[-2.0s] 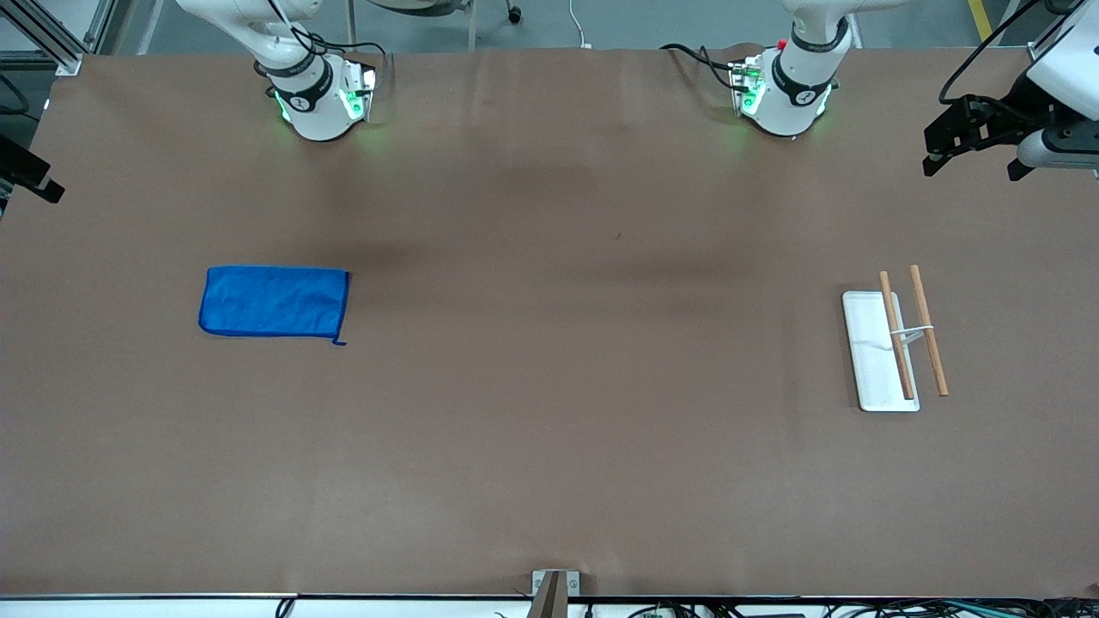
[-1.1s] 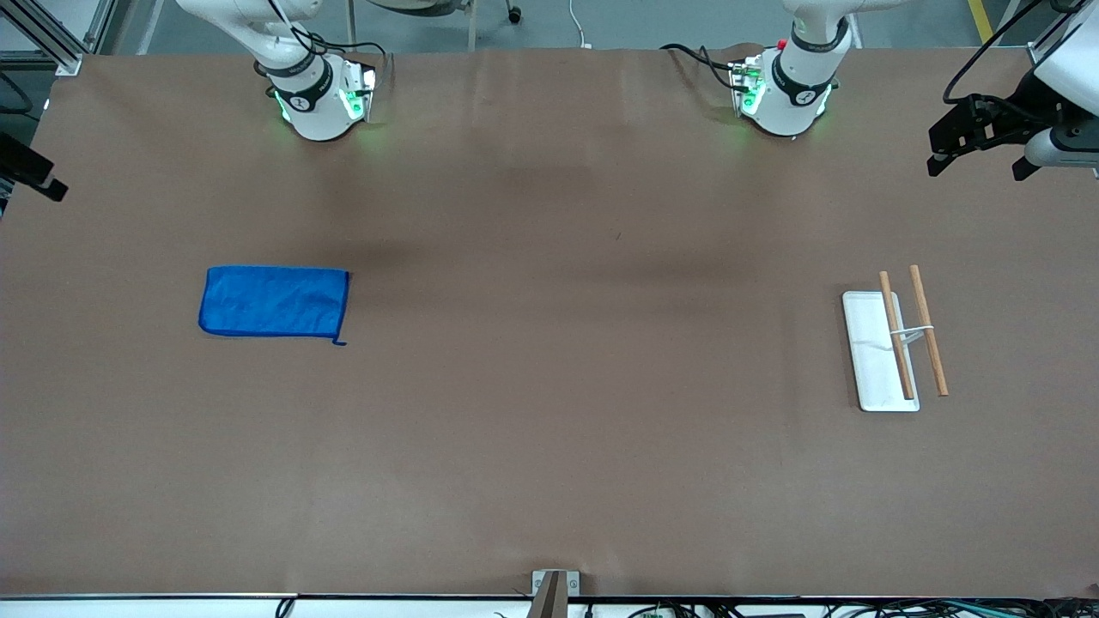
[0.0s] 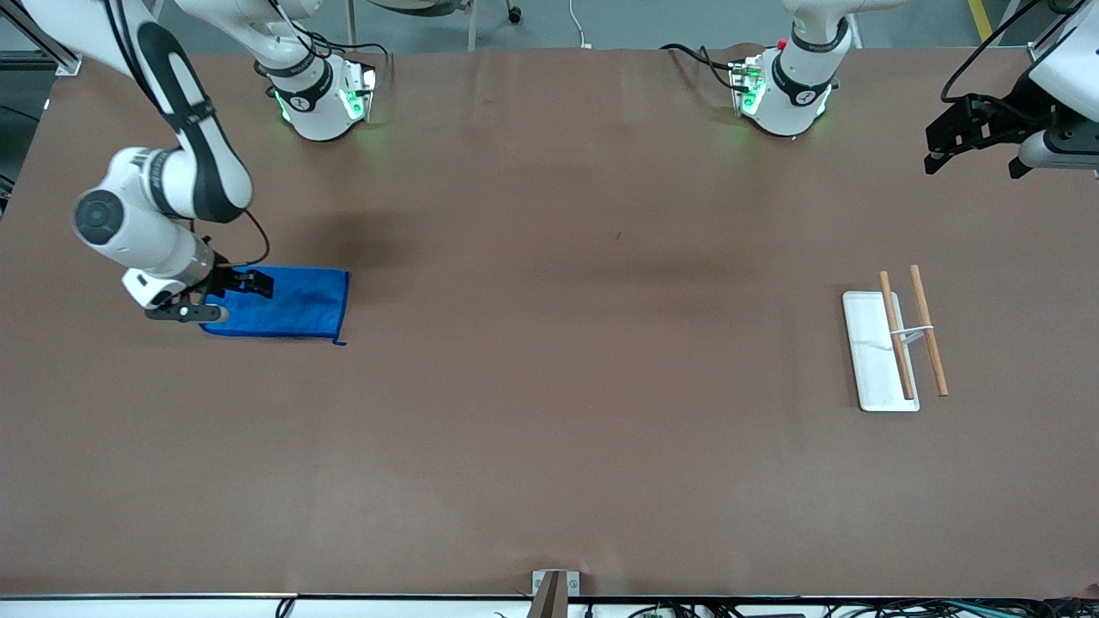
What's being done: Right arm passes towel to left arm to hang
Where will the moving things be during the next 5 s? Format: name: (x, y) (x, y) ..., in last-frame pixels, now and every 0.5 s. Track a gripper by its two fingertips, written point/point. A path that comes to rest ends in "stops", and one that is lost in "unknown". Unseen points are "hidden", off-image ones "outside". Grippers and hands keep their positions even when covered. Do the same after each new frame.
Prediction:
blue towel: (275, 302) (275, 302) (275, 304) (275, 302) (285, 295) (418, 289) (537, 255) (606, 234) (643, 229) (677, 225) (680, 225)
robot's left gripper: (930, 169)/(1007, 173) (926, 175)/(1002, 180) (926, 177)/(1002, 182) (926, 177)/(1002, 182) (920, 177)/(995, 183) (816, 218)/(867, 245) (777, 281)/(790, 318) (731, 262)/(715, 291) (737, 235)/(717, 251) (731, 232)/(713, 244) (718, 226)/(698, 237)
robot's right gripper: (222, 293)/(266, 293) (245, 298)/(286, 299) (255, 302)/(277, 302) (256, 294)/(262, 294) (257, 283)/(263, 283) (402, 279)/(407, 278) (547, 242)/(550, 240) (614, 209)/(615, 206) (666, 210)/(666, 207) (678, 208)/(677, 205) (680, 206)/(680, 203)

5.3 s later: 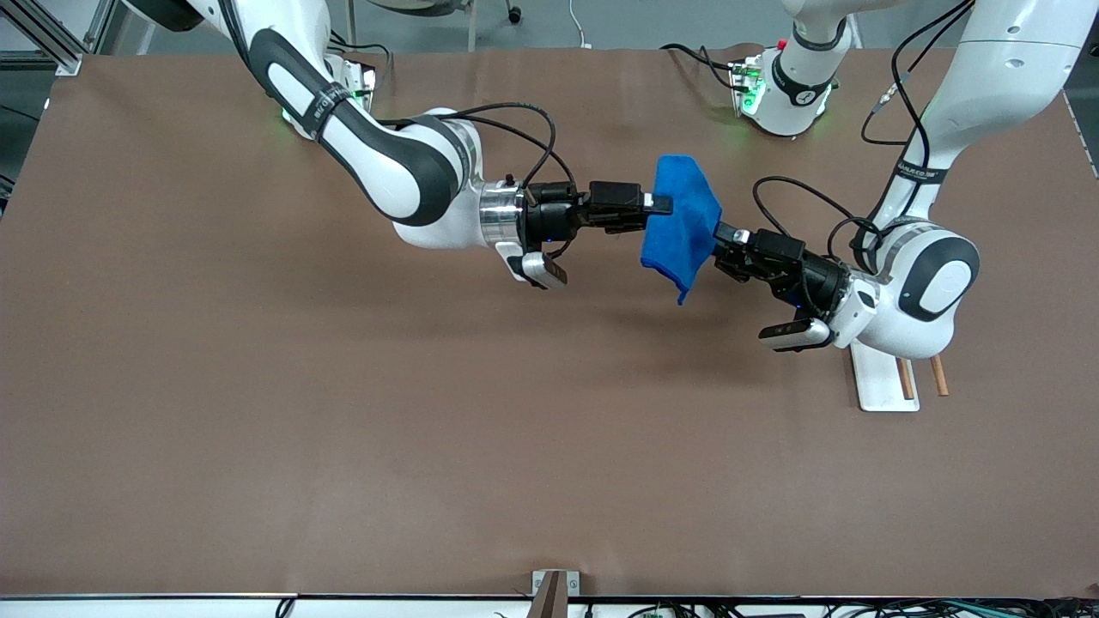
blue towel: (682, 225) (685, 227) (692, 231) (703, 282) (764, 304) (832, 321) (883, 333) (919, 332) (919, 331) (907, 331) (898, 331)
robot's left gripper: (715, 227)/(699, 236) (708, 232)/(708, 232) (720, 234)/(719, 234) (776, 235)/(775, 236) (828, 261)/(828, 261) (874, 292)/(875, 292) (928, 302)/(929, 302) (986, 301)/(987, 301) (1038, 301)/(1040, 301) (1031, 307)/(1062, 307) (1083, 314)/outside
robot's right gripper: (680, 206)/(680, 203) (680, 206)/(680, 203) (679, 211)/(679, 206) (619, 286)/(627, 267) (491, 384)/(517, 356) (379, 407)/(412, 374) (311, 371)/(357, 349) (202, 347)/(258, 348) (114, 273)/(175, 290) (1, 202)/(71, 216) outside/(48, 218)

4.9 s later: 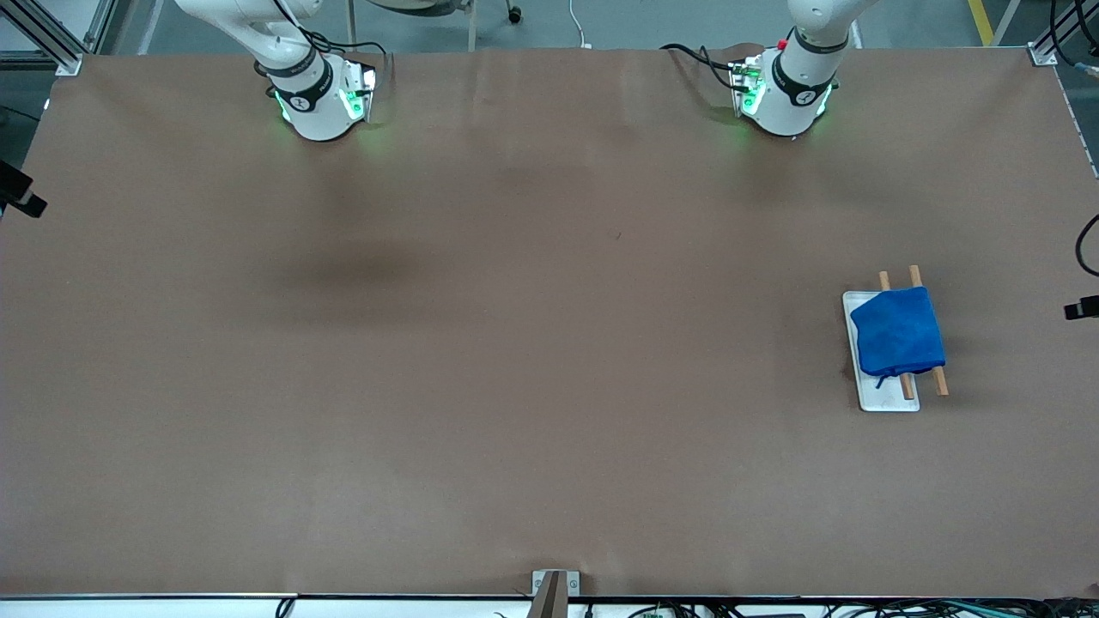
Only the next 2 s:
robot's left gripper: (1067, 314)/outside (1090, 285)/outside (1040, 222)/outside (971, 203)/(1050, 202) (936, 174)/(1013, 174)

